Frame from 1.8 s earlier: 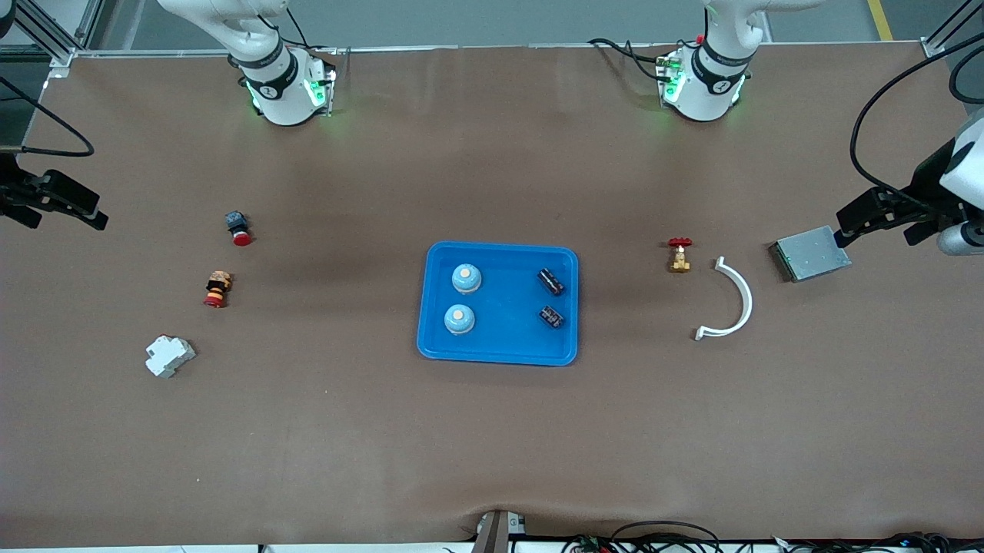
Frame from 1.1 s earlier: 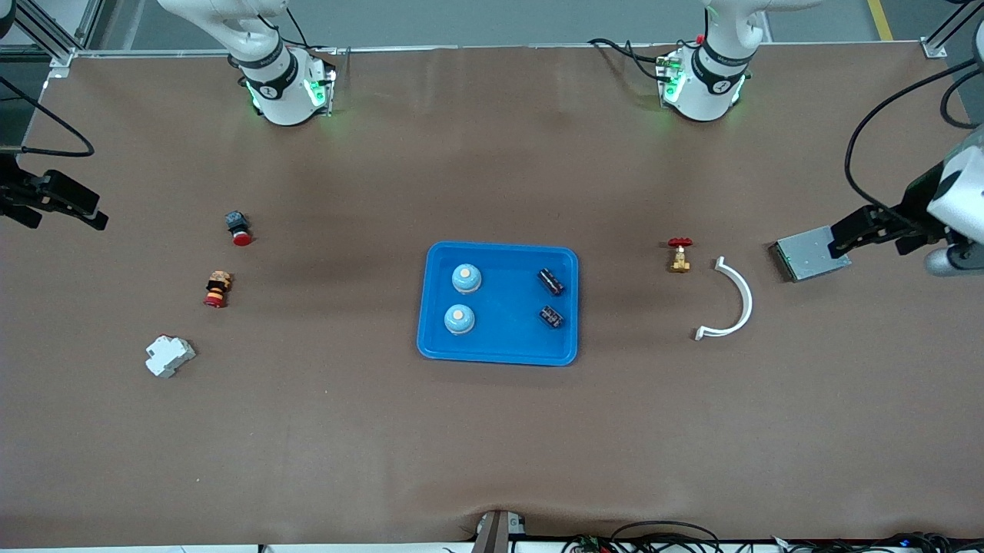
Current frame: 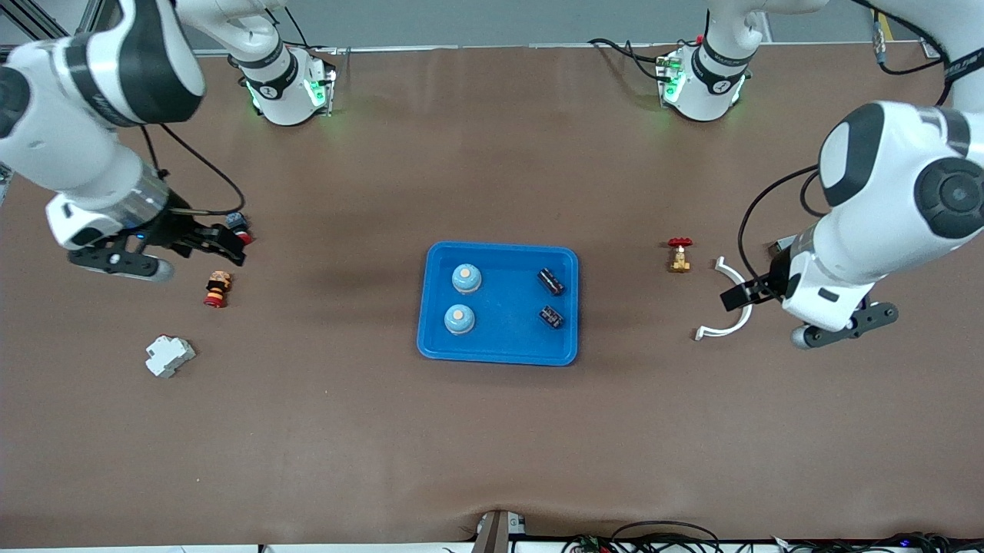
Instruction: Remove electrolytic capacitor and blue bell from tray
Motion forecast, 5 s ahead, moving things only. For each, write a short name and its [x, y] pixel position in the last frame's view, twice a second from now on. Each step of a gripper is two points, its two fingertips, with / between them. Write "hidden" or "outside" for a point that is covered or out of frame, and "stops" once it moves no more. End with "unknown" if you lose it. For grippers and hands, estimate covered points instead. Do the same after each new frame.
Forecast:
blue bell: [466, 278] [466, 278] [466, 278] [466, 278] [466, 278] [466, 278] [466, 278] [466, 278] [463, 279] [431, 287] [388, 293]
robot's left gripper: [727, 306]/[776, 289] [673, 329]/[718, 314] [644, 339]/[685, 317] [599, 343]/[632, 314] [560, 329]/[591, 300] [547, 334]/[577, 306] [537, 330]/[567, 303] stops
robot's right gripper: [190, 253]/[239, 260] [287, 250]/[332, 261] [355, 259]/[398, 269] [395, 263]/[437, 271] [421, 265]/[461, 272] [437, 270]/[476, 279] [443, 276]/[480, 284] [448, 277]/[483, 283] [454, 281]/[479, 286] [430, 289]/[457, 295] [372, 291]/[402, 293]

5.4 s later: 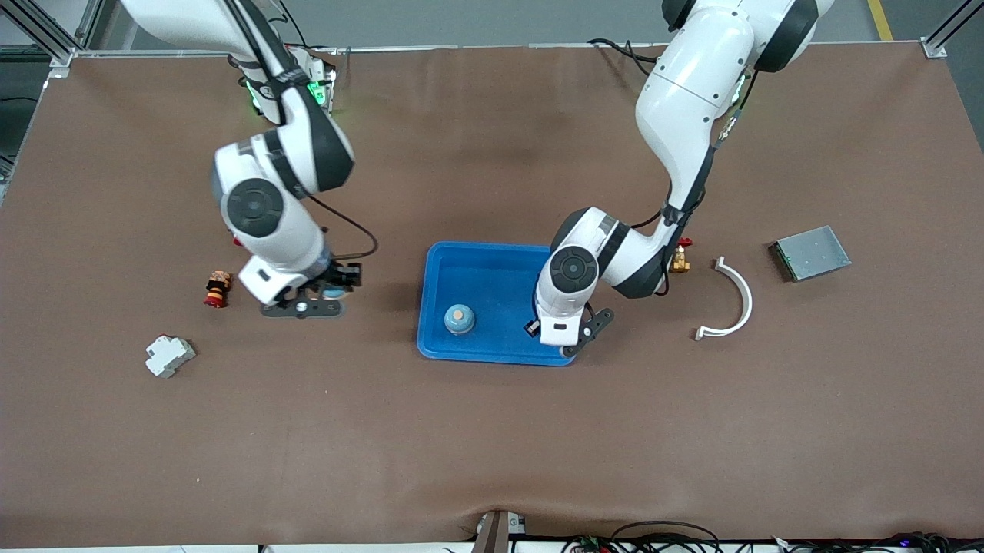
blue bell: [334, 290] [271, 287] [248, 293] [251, 304] [257, 308] [262, 309] stops
black electrolytic capacitor: hidden hidden hidden [624, 313] [665, 315] [718, 318] [772, 321] [772, 319] [769, 316] stops
robot's left gripper: [542, 325]/[556, 313] [544, 326]/[555, 316] [550, 326]/[561, 316] [608, 314]/[622, 305] [699, 307]/[716, 302] [781, 310]/[798, 309] [769, 324]/[785, 324] [771, 324]/[786, 325] [767, 320]/[782, 321] [762, 317]/[776, 318] [760, 316]/[774, 317]
robot's right gripper: [315, 287]/[346, 286] [250, 285]/[281, 280] [230, 296]/[259, 290] [230, 308]/[258, 303] [248, 314]/[274, 309] [251, 316]/[277, 311] [249, 321]/[289, 313] [291, 324]/[332, 321] [374, 304]/[415, 308] [412, 307]/[453, 316] [429, 315]/[468, 325]

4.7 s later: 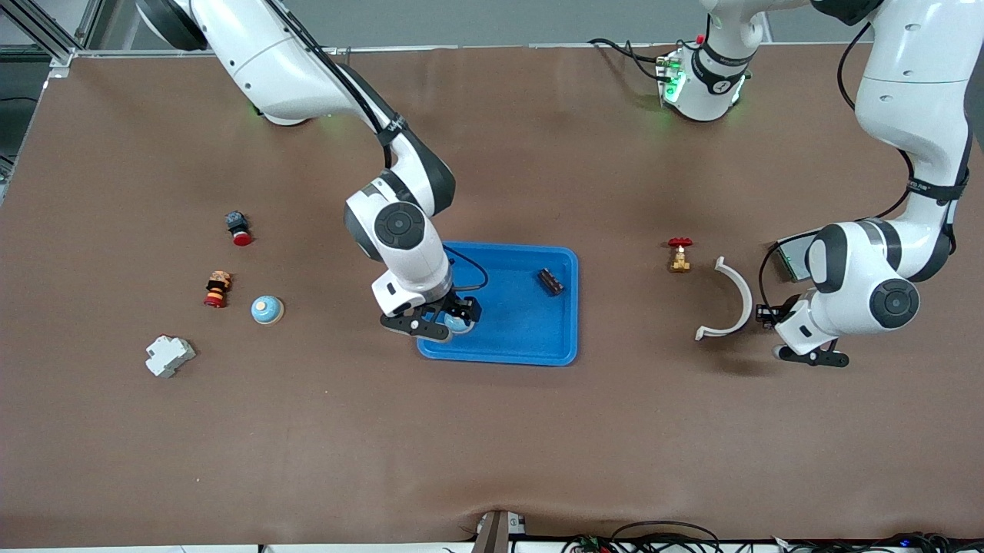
blue bell: [458, 320] [458, 320] [458, 320] [458, 320] [458, 320] [445, 324] [384, 347] [320, 360] [268, 368] [252, 366] [248, 368]
robot's left gripper: [761, 316]/[776, 318] [756, 315]/[779, 318] [756, 317]/[797, 321] [778, 310]/[823, 311] [749, 312]/[794, 301] [697, 314]/[736, 289] [645, 308]/[680, 277] [587, 312]/[616, 278] [555, 319]/[581, 286] [542, 315]/[568, 282] [539, 313]/[564, 281]
robot's right gripper: [426, 312]/[466, 321] [435, 314]/[474, 324] [437, 315]/[476, 325] [441, 314]/[478, 324] [446, 319]/[473, 326] [440, 318]/[466, 326] [378, 341]/[407, 346] [302, 360]/[332, 361] [248, 372]/[278, 369] [236, 368]/[263, 363] [233, 373]/[260, 367]

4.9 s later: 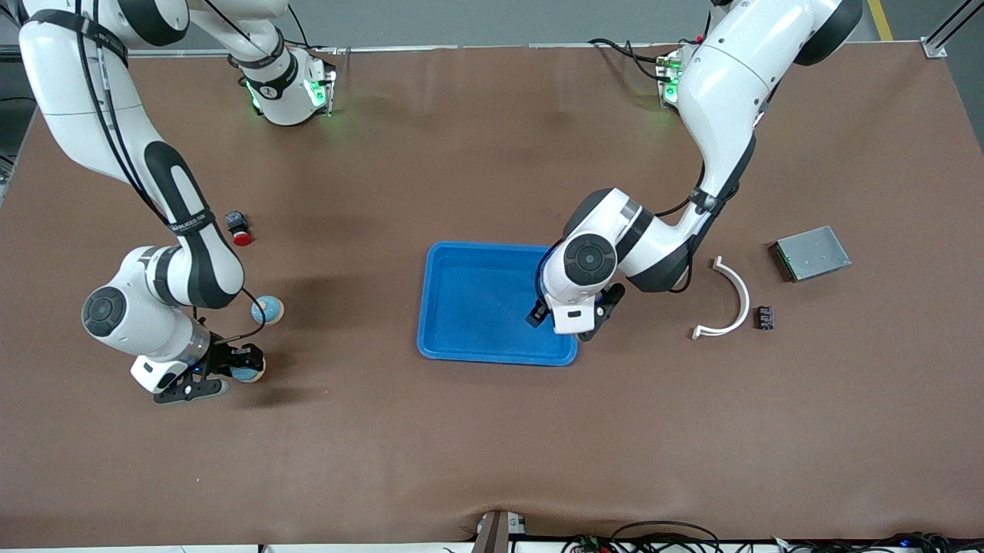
dark brown electrolytic capacitor: hidden hidden hidden hidden hidden hidden hidden hidden hidden [646, 313] [682, 306]
robot's left gripper: [538, 313]/[563, 280] [540, 312]/[565, 280] [534, 304]/[559, 274] [537, 299]/[562, 269] [538, 300]/[561, 269] [543, 292]/[551, 281] [544, 298]/[553, 288] [558, 309]/[568, 299] [602, 310]/[615, 302] [655, 310]/[670, 304] [689, 309]/[704, 305]
robot's right gripper: [231, 372]/[258, 367] [234, 374]/[261, 369] [234, 376]/[261, 371] [225, 379]/[264, 371] [221, 378]/[261, 370] [205, 365]/[249, 355] [164, 329]/[216, 320] [121, 300]/[177, 296] [73, 265]/[133, 264] [38, 245]/[99, 248] [33, 233]/[95, 237]

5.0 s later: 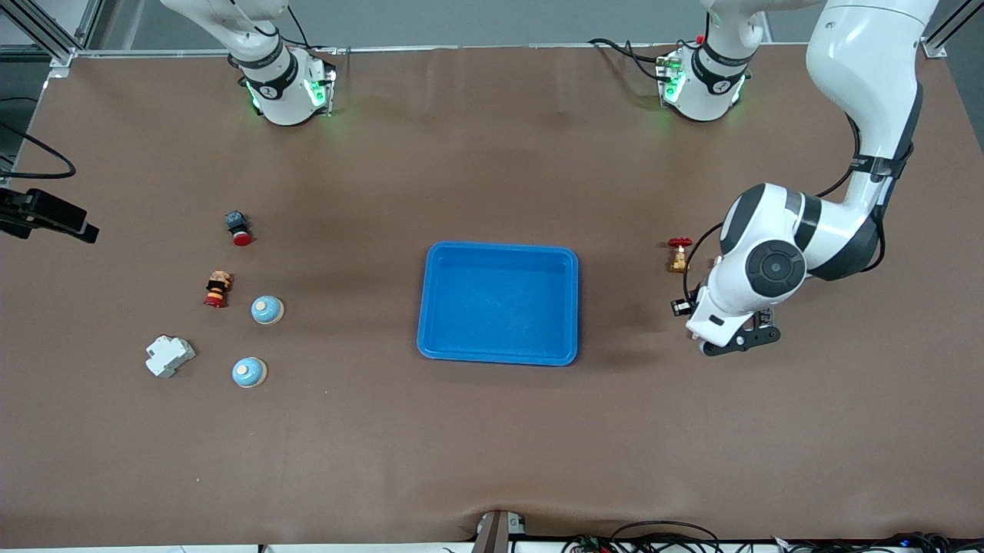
dark brown electrolytic capacitor: [683, 306] [689, 296] [693, 296] [693, 297] [694, 298] [695, 300] [697, 303] [706, 303] stops
robot's left gripper: [689, 308]/[704, 305] [695, 300]/[709, 298] [704, 298]/[718, 297] [699, 300]/[714, 299] [700, 301]/[714, 300] [697, 303]/[718, 301] [692, 312]/[734, 308] [721, 314]/[765, 312] [787, 298]/[833, 302] [843, 305]/[895, 308] [886, 290]/[943, 291]
robot's right gripper: [33, 233]/[95, 237] [36, 226]/[97, 231] [41, 225]/[101, 229] [52, 226]/[113, 230] stops

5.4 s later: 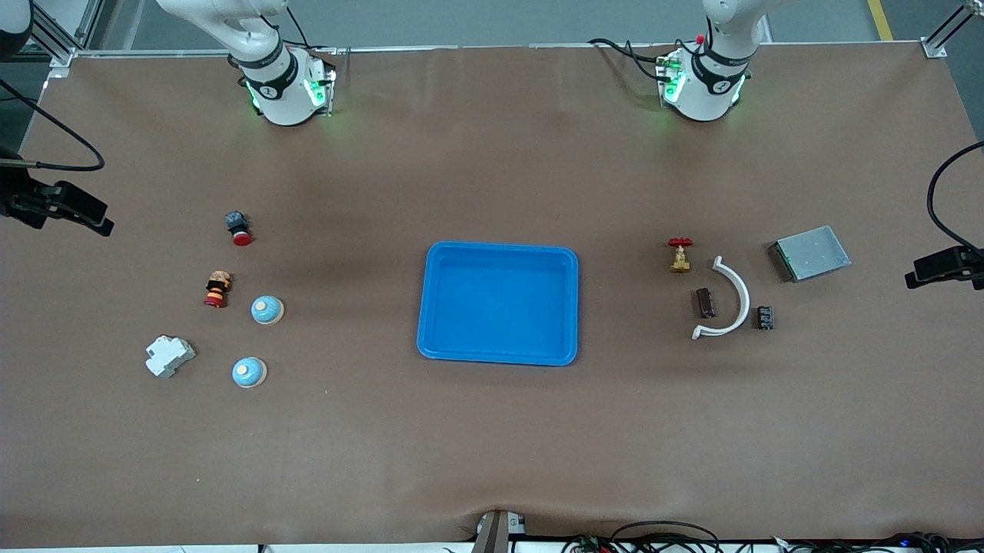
robot's left gripper: [908, 283]/[969, 284] [915, 265]/outside [893, 250]/[966, 251] [879, 229]/[948, 228] [877, 223]/[945, 220] [857, 234]/[924, 233] [847, 234]/[914, 234] [848, 234]/[914, 234] [846, 236]/[912, 236] [845, 236]/[911, 236] [832, 219]/[894, 218]

